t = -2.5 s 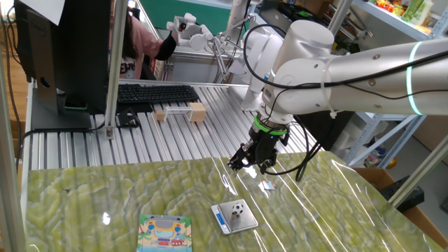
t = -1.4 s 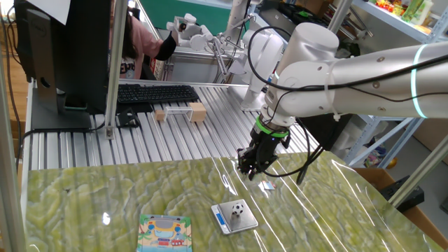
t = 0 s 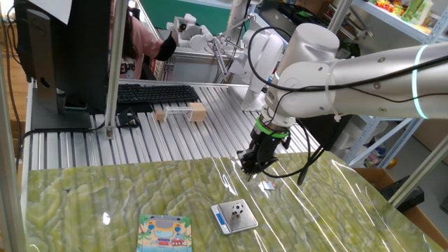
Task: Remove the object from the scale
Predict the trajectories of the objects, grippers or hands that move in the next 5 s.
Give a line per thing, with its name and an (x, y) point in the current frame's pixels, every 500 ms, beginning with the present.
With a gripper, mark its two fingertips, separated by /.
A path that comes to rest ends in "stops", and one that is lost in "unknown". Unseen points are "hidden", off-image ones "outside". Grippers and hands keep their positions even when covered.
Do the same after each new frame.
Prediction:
gripper: (245, 181)/(245, 181) (246, 181)/(246, 181) (244, 183)/(250, 183) (243, 185)/(250, 185) (239, 186)/(250, 186) (239, 188)/(250, 187) (238, 190)/(251, 188) (235, 191)/(251, 190) (233, 194)/(249, 192) (233, 196)/(249, 194) (233, 198)/(249, 196)

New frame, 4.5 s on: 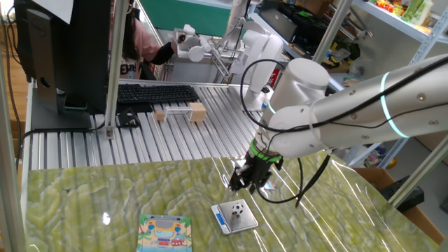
gripper: (233, 196)/(249, 194) (233, 198)/(249, 196) (233, 199)/(249, 196) (234, 201)/(249, 199) (233, 203)/(249, 201) (233, 206)/(248, 203) (233, 207)/(248, 204) (233, 208)/(248, 205) (234, 208)/(247, 206) stops

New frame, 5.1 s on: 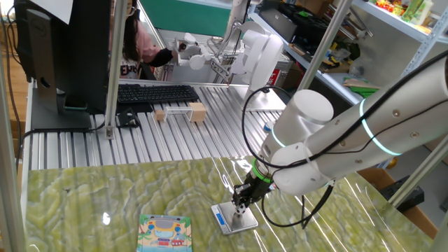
small soccer ball: (240, 208) (241, 206) (244, 205) (250, 202) (252, 201) (253, 201) (250, 201) (246, 201) (236, 201) (230, 200) (222, 203)
gripper: (236, 208)/(244, 207) (237, 205)/(245, 204) (241, 203)/(249, 202) (245, 202)/(253, 200) (248, 201)/(256, 199) (248, 201)/(256, 199) (246, 201)/(254, 199) (238, 201)/(246, 199) (228, 200)/(237, 199) (221, 200)/(230, 199) (215, 205)/(224, 204)

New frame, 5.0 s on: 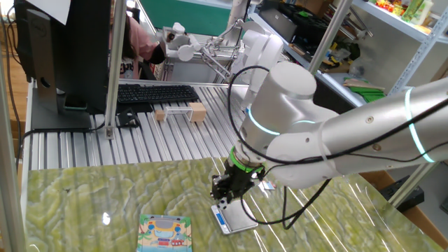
small soccer ball: (222, 203) (219, 207) (216, 211) stops
gripper: (216, 204)/(225, 203) (213, 208)/(222, 207) (209, 213)/(218, 212) stops

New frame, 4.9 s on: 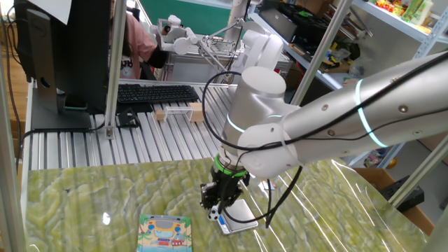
small soccer ball: (214, 213) (214, 213) (213, 213) (212, 215) (210, 217) (208, 218) stops
gripper: (207, 214)/(217, 213) (208, 214)/(217, 213) (207, 214)/(216, 213) (206, 216)/(215, 215) (204, 217)/(213, 216) (202, 219)/(211, 218) stops

